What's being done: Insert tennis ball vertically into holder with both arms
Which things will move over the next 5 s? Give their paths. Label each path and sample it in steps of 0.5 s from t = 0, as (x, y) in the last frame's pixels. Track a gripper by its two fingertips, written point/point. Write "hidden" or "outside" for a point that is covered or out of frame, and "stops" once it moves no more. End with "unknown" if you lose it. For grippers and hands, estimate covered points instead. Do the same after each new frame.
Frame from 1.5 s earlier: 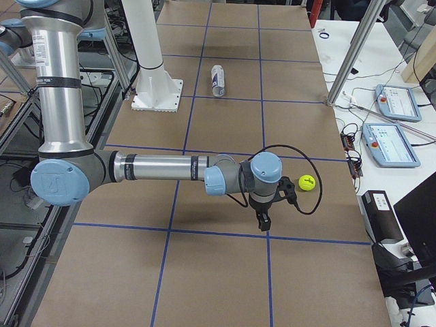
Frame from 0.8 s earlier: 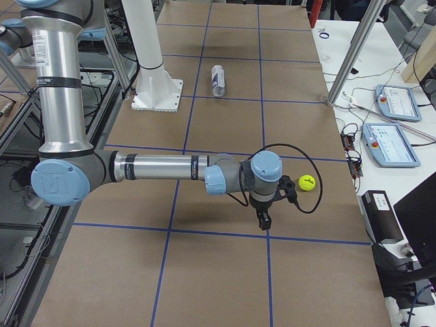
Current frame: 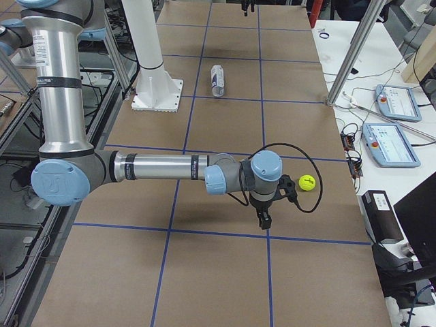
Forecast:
robot's left gripper: (252, 14)/(246, 18) (260, 29)/(250, 32) (257, 49)/(246, 52) (248, 65)/(235, 67) (243, 71)/(228, 73) (232, 79)/(218, 81) (227, 82)/(212, 83) (227, 86)/(212, 86) (226, 87)/(212, 88) stops
robot's right gripper: (255, 202)/(262, 225) (255, 202)/(262, 224) (255, 202)/(262, 224) (255, 201)/(262, 223) (254, 201)/(261, 223) (248, 201)/(255, 224) (245, 202)/(252, 224) stops

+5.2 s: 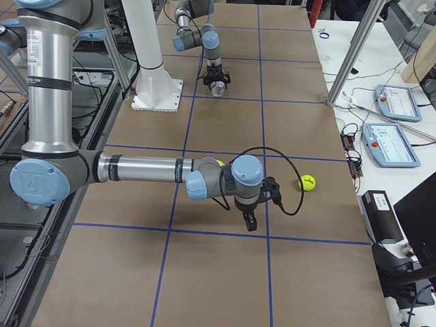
clear tennis ball can: (217, 80) (217, 80) (217, 80) (218, 80) (218, 80) (218, 80) (222, 77) (226, 74) (237, 73) (249, 72) (253, 73)
robot's left gripper: (226, 89)/(211, 90) (226, 91)/(211, 92) (226, 91)/(212, 92) (226, 91)/(212, 92) (226, 92)/(212, 94) (227, 93)/(213, 94) (226, 93)/(214, 94) (237, 81)/(224, 84) (258, 64)/(245, 70) (268, 60)/(256, 65) (268, 60)/(256, 64)
robot's right gripper: (243, 204)/(250, 226) (243, 204)/(250, 226) (243, 204)/(250, 226) (243, 204)/(250, 226) (243, 204)/(250, 226) (243, 204)/(250, 226) (243, 204)/(250, 226) (243, 202)/(250, 224) (245, 197)/(253, 219) (244, 192)/(252, 214) (246, 179)/(254, 200)

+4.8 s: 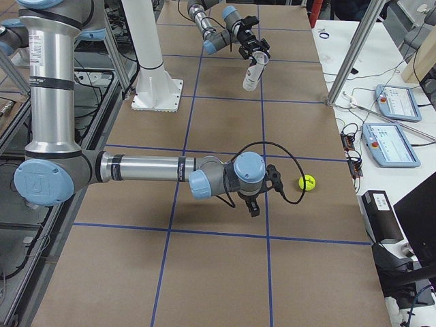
clear tennis ball can: (255, 72) (250, 75) (245, 78) (241, 81) (239, 82) stops
yellow tennis ball: hidden hidden hidden (217, 168) (217, 168) (217, 168) (217, 168) (218, 164) (227, 145) (236, 125) (241, 103)
robot's left gripper: (269, 59)/(257, 64) (266, 60)/(254, 64) (258, 63)/(246, 67) (252, 67)/(240, 71) (248, 69)/(235, 73) stops
robot's right gripper: (244, 188)/(252, 210) (250, 164)/(256, 184) (246, 150)/(251, 167) (239, 146)/(244, 163) (227, 150)/(231, 167) (221, 154)/(224, 169) (218, 159)/(221, 174) (216, 161)/(220, 174) (219, 156)/(221, 167) (233, 134)/(235, 145) (244, 94)/(244, 105)

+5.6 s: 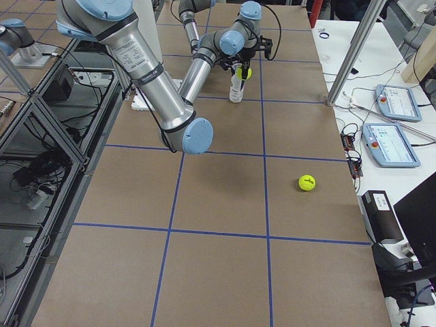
yellow tennis ball: (244, 72) (241, 65) (239, 64) (238, 63) (238, 64) (238, 66) (237, 71) (236, 83) (235, 94) stops
robot's right gripper: (245, 69)/(244, 79) (243, 60)/(241, 70) (240, 60)/(239, 69) (239, 59)/(238, 68) (239, 59)/(238, 69) (239, 57)/(238, 70) (239, 57)/(238, 70) (239, 57)/(238, 70) (242, 61)/(240, 74) (254, 80)/(253, 93) (283, 122)/(285, 136)

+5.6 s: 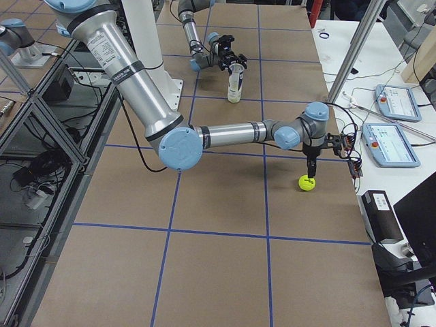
yellow tennis ball: (307, 183) (307, 183) (307, 183) (307, 183) (307, 183) (287, 135) (265, 82) (242, 58) (238, 57) (237, 59) (236, 61)
robot's right gripper: (309, 160)/(310, 176) (309, 167)/(308, 182) (308, 174)/(307, 189) (309, 177)/(308, 190) (310, 179)/(309, 189) (307, 136)/(304, 146) (269, 80)/(263, 89) (245, 55)/(239, 64) (237, 54)/(232, 63) (238, 57)/(233, 65) (239, 58)/(234, 66)

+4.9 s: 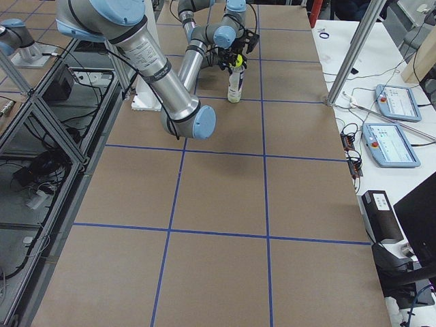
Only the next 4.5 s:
yellow tennis ball: (236, 61) (237, 63) (235, 81) (235, 85) (235, 86) (234, 86) (234, 86) hidden hidden (234, 86)
robot's left gripper: (246, 68)/(232, 73) (246, 68)/(232, 73) (246, 68)/(232, 73) (246, 64)/(231, 68) (242, 46)/(229, 50) (247, 31)/(236, 36) (254, 31)/(245, 38) (266, 31)/(261, 40) (278, 24)/(272, 34) (279, 14)/(275, 24)
robot's right gripper: (239, 58)/(234, 66) (240, 60)/(235, 68) (242, 57)/(234, 69) (245, 59)/(237, 71) (249, 66)/(241, 78) (258, 81)/(251, 94) (267, 96)/(262, 109) (273, 105)/(269, 119) (280, 123)/(279, 137) (286, 146)/(288, 164)

